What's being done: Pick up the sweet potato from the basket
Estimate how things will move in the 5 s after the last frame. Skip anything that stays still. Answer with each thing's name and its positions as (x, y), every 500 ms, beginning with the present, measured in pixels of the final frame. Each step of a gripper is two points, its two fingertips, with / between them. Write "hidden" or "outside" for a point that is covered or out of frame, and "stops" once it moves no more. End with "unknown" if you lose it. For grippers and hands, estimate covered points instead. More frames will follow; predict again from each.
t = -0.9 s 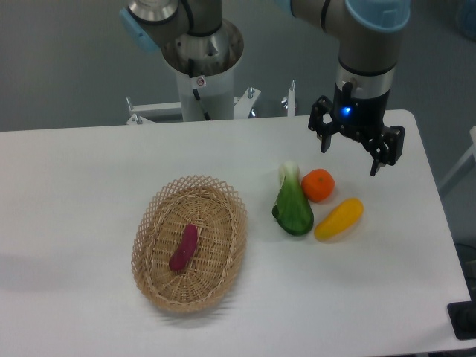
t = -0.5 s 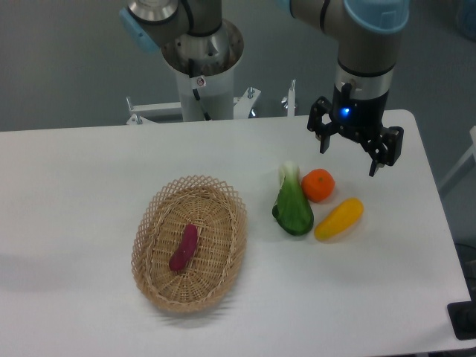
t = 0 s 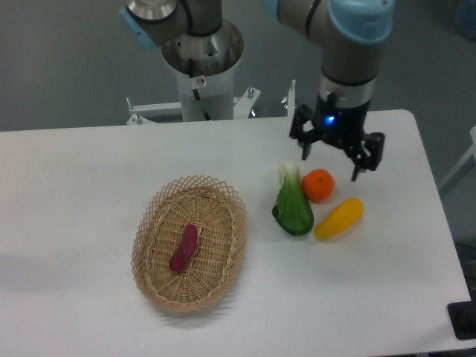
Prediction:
purple sweet potato: (184, 248) (184, 248) (184, 248) (184, 248) (183, 247) (182, 247) (181, 247) (180, 246) (184, 244) (242, 235) (302, 223)
gripper: (358, 174)/(313, 155) (277, 203)/(231, 192) (220, 240)/(178, 231) (200, 254)/(163, 243) (198, 255)/(162, 244) (195, 257)/(159, 245) (191, 257)/(166, 249) (187, 257)/(171, 251) (186, 255)/(173, 250) (236, 249)/(223, 244) (313, 233)/(297, 227)

